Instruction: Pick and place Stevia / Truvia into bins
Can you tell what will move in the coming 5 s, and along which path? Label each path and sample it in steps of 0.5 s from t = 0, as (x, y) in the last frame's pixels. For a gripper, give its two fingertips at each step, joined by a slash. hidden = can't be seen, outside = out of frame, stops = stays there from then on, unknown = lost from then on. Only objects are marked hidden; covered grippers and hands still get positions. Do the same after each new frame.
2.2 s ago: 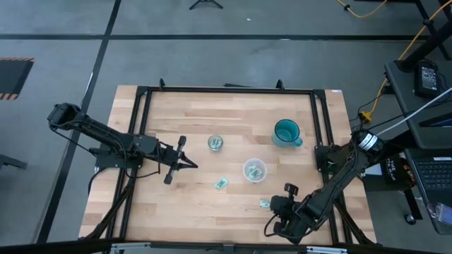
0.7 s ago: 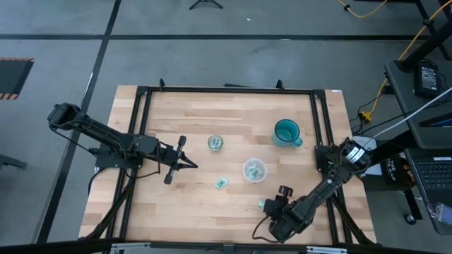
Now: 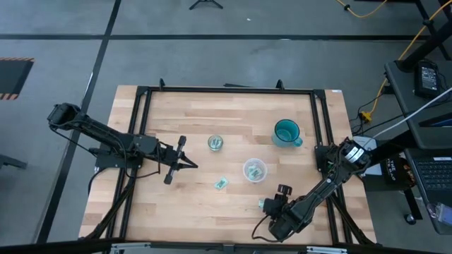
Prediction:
green and white sweetener packet: (266, 204) (265, 204) (262, 198) (259, 192) (256, 184) (253, 170) (253, 171) hidden hidden (254, 171) (254, 171)
robot's left gripper: (198, 167)/(198, 167) (198, 167)/(198, 167) (198, 167)/(198, 167) (198, 167)/(198, 167) (198, 167)/(198, 168) (200, 161)/(200, 161) (200, 160)/(200, 160) (200, 160)/(200, 160) (200, 160)/(200, 160) (200, 159)/(200, 161) (203, 157)/(202, 167)
robot's right gripper: (272, 206)/(274, 199) (269, 206)/(271, 199) (270, 203)/(270, 203) (264, 196)/(264, 196) (259, 184)/(259, 184) (257, 172)/(257, 172) (259, 172)/(259, 172) (258, 173)/(258, 173) (257, 173)/(258, 170) (259, 163)/(259, 160) (260, 163)/(260, 163)

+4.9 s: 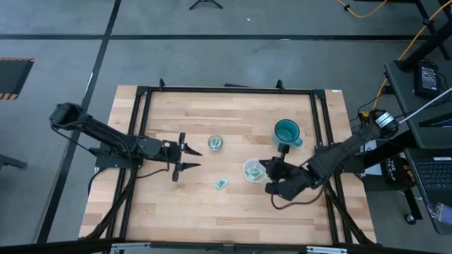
green and white sweetener packet: (221, 183) (221, 183) (221, 183) (221, 183) (221, 183) (221, 183) (218, 184) (214, 176) (219, 174) (223, 172) (225, 170)
robot's left gripper: (202, 156)/(201, 164) (212, 171)/(211, 181) (216, 180)/(216, 190) (215, 179)/(215, 189) (216, 180)/(216, 189) (215, 185)/(215, 188) (212, 187)/(212, 187) (210, 178)/(210, 178) (215, 174)/(215, 174) (218, 173)/(218, 173) (221, 169)/(221, 169)
robot's right gripper: (260, 162)/(260, 161) (259, 164)/(259, 164) (258, 165)/(259, 164) (258, 165)/(258, 165) (258, 165)/(258, 164) (258, 165)/(258, 164) (258, 165)/(258, 164) (257, 168)/(257, 167) (243, 171)/(244, 170) (237, 169)/(237, 163) (234, 172)/(233, 162)

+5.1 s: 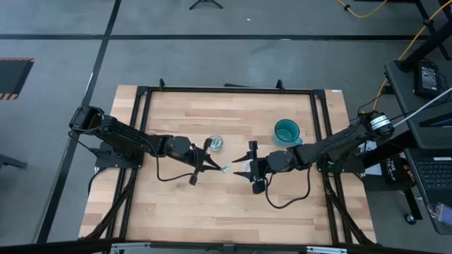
green and white sweetener packet: (226, 169) (228, 169) (229, 169) (230, 169) (234, 166) (240, 168) (247, 170) (252, 171) stops
robot's left gripper: (222, 169)/(222, 169) (224, 170)/(224, 170) (225, 167)/(225, 167) (225, 169)/(225, 170) (222, 158)/(221, 162) (206, 147)/(206, 147) (205, 147)/(205, 147) (205, 147)/(205, 147) (205, 148)/(205, 148) (205, 148)/(205, 148) (197, 140)/(197, 140)
robot's right gripper: (234, 173)/(233, 163) (232, 173)/(231, 163) (231, 171)/(231, 168) (231, 170)/(231, 170) (237, 166)/(237, 166) (251, 172)/(251, 172) (257, 167)/(257, 167) (254, 169)/(254, 169) (254, 171)/(255, 168) (254, 168)/(254, 165) (262, 156)/(262, 156)

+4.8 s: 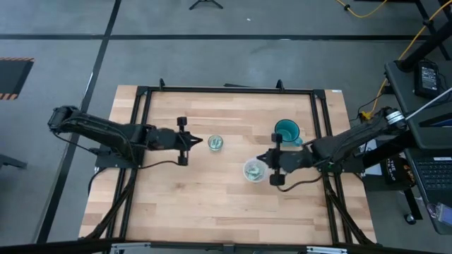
robot's left gripper: (203, 140)/(203, 140) (190, 136)/(190, 136) (180, 128)/(180, 128) stops
robot's right gripper: (257, 159)/(257, 158) (263, 153)/(263, 153) (268, 140)/(268, 140) (273, 136)/(273, 136) (275, 139)/(275, 139) (275, 139)/(275, 139) (277, 137)/(277, 137) (282, 139)/(282, 139) (280, 142)/(280, 141) stops

